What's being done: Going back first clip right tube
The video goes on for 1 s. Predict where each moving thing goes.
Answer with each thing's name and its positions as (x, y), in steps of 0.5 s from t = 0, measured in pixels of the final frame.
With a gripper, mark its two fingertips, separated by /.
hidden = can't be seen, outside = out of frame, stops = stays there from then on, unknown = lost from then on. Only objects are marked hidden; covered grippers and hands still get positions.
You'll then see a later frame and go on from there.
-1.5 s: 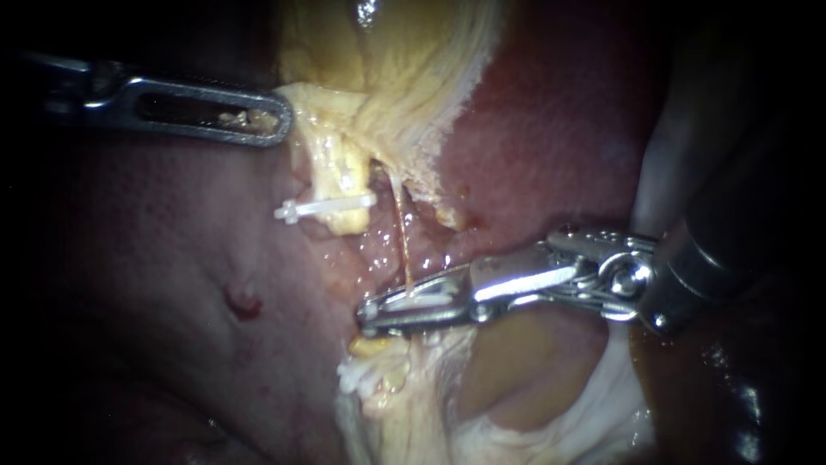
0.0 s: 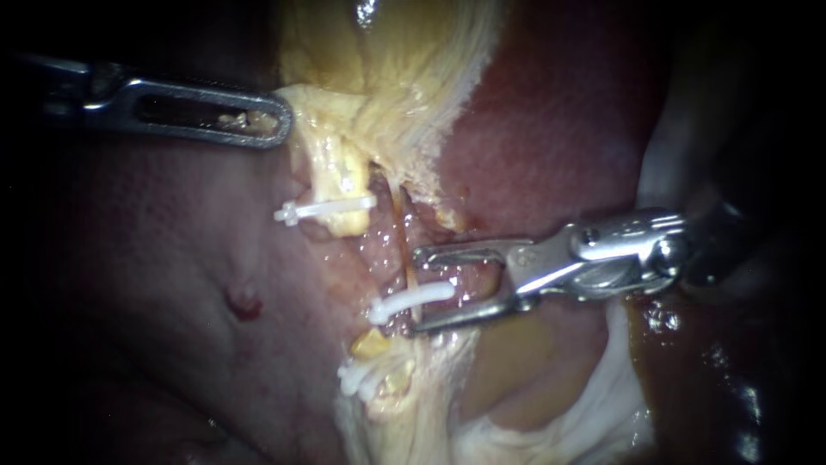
white surgical clip: (413, 301) (415, 303) (431, 309)
yellowish gallbladder with clipped duct: (385, 88) (386, 91) (398, 99)
left gripper: (290, 116)/(287, 127) (297, 122)/(293, 131) (347, 140)/(343, 149)
right gripper: (417, 258)/(413, 327) (480, 234)/(483, 311) (505, 225)/(512, 306)

